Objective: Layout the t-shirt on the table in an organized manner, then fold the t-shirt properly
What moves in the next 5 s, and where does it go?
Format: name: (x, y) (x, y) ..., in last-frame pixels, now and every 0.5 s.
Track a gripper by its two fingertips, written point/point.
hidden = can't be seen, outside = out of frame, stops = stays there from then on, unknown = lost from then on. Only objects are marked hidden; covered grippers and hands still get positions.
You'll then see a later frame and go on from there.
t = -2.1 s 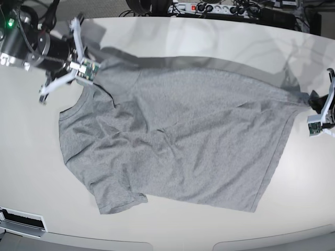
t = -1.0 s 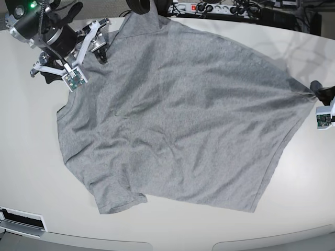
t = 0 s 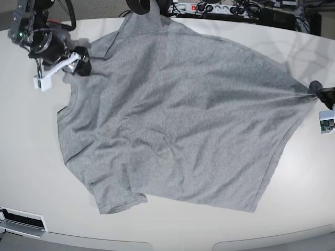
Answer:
grey t-shirt: (175, 113) (175, 113) (170, 113) (164, 113) (161, 113) (161, 113) (161, 113) (162, 112) (164, 111) stops
robot's left gripper: (324, 99)/(324, 98) (324, 99)/(324, 98) (322, 88)/(322, 88) (313, 67)/(313, 67) (313, 74)/(313, 73) (313, 74)/(313, 74) (313, 74)/(313, 74) (313, 74)/(313, 74) (316, 77)/(314, 69) (317, 82)/(314, 62) (317, 82)/(314, 62)
robot's right gripper: (94, 67)/(80, 65) (83, 64)/(82, 64) (51, 68)/(49, 68) (57, 68)/(44, 67) (64, 43)/(50, 41) (75, 43)/(61, 39) (79, 45)/(65, 42) (86, 37)/(78, 37) (85, 36)/(83, 36) (83, 30)/(79, 29) (87, 41)/(73, 39)

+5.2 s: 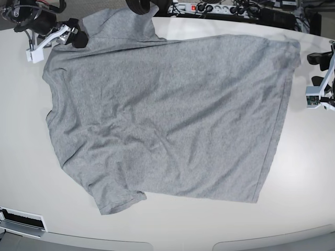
robot's left gripper: (317, 82)/(314, 62) (319, 85)/(314, 66) (320, 94)/(311, 86) outside/(330, 72) (314, 40)/(309, 43) (311, 45)/(305, 49) (304, 57)/(297, 60) (300, 48)/(294, 52) (297, 51)/(291, 54) (291, 49)/(286, 52) (294, 52)/(294, 52)
robot's right gripper: (86, 46)/(73, 43) (79, 44)/(77, 44) (74, 43)/(73, 43) (76, 45)/(74, 45) (76, 45)/(74, 45) (77, 45)/(76, 45) (78, 43)/(77, 43) (77, 43)/(76, 43) (75, 44)/(74, 44) stops

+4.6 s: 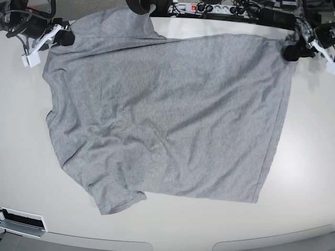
grey t-shirt: (164, 110) (168, 107) (172, 102) (174, 91) (174, 90) (174, 90) (175, 87) (173, 99) (173, 106) (174, 109) (174, 109)
robot's left gripper: (290, 49)/(286, 51) (302, 57)/(301, 57) (310, 58)/(310, 58) (307, 33)/(306, 33) (306, 20)/(306, 20) (306, 18)/(306, 18) (306, 21)/(305, 21) (310, 66)/(309, 66) (316, 78)/(315, 78) (320, 95)/(316, 95) (322, 95)/(314, 94)
robot's right gripper: (75, 44)/(74, 44) (77, 44)/(75, 45) (73, 32)/(71, 33) (71, 16)/(69, 17) (57, 30)/(55, 31) (55, 31)/(54, 31) (56, 30)/(54, 30) (55, 44)/(54, 45) (54, 67)/(53, 68) (57, 73)/(44, 78) (78, 50)/(64, 55)

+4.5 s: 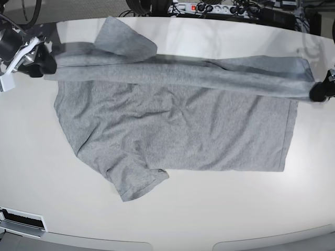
robot's left gripper: (320, 95)/(316, 95) (322, 95)/(314, 94) (322, 94)/(314, 94) (321, 94)/(314, 94) (320, 91)/(313, 91) (320, 91)/(313, 91) (325, 93)/(317, 92) (305, 97)/(305, 97) (269, 80)/(269, 80) (272, 79)/(272, 78) (279, 61)/(278, 61)
robot's right gripper: (57, 73)/(44, 78) (78, 50)/(64, 55) (111, 42)/(98, 45) (130, 36)/(130, 36) (132, 93)/(131, 94) (110, 139)/(109, 140) (95, 149)/(84, 153) (97, 97)/(96, 97) (92, 95)/(92, 95) (90, 88)/(89, 89) (81, 66)/(81, 66)

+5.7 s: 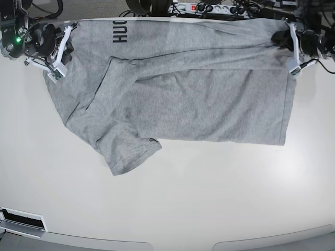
grey t-shirt: (169, 84) (169, 83) (169, 83) (169, 83) (169, 83) (169, 83) (169, 84) (169, 84) (173, 97) (177, 118) (174, 112)
robot's left gripper: (281, 38)/(281, 37) (286, 62)/(286, 62) (294, 128)/(294, 128) (291, 135)/(279, 136) (278, 134)/(267, 135) (273, 134)/(273, 134) (280, 134)/(279, 134) (278, 135)/(277, 135) (278, 136)/(278, 136) (290, 170)/(289, 170) (292, 149)/(291, 149)
robot's right gripper: (70, 45)/(70, 46) (69, 63)/(68, 63) (68, 81)/(60, 85) (68, 82)/(60, 86) (67, 82)/(59, 86) (64, 114)/(53, 117) (82, 143)/(73, 142) (100, 135)/(92, 134) (92, 158)/(91, 158) (87, 187)/(86, 187) (89, 159)/(88, 159)

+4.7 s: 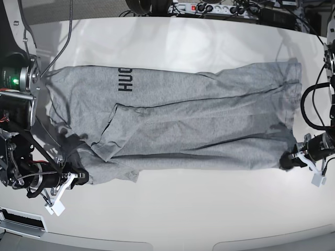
grey t-shirt: (177, 120) (173, 107) (175, 106) (171, 101) (171, 100) stops
robot's left gripper: (287, 162)/(287, 162) (286, 134)/(285, 134) (297, 145)/(297, 145) (289, 121)/(288, 121) (291, 121)/(290, 121) (299, 131)/(299, 131) (298, 121)/(292, 120) stops
robot's right gripper: (90, 179)/(89, 179) (84, 159)/(82, 159) (81, 135)/(80, 136) (82, 127)/(81, 128) (77, 125)/(76, 125) (79, 122)/(78, 123) (75, 116)/(64, 123) (89, 139)/(74, 143) (94, 139)/(93, 140) (102, 123)/(102, 124) (92, 89)/(91, 90)

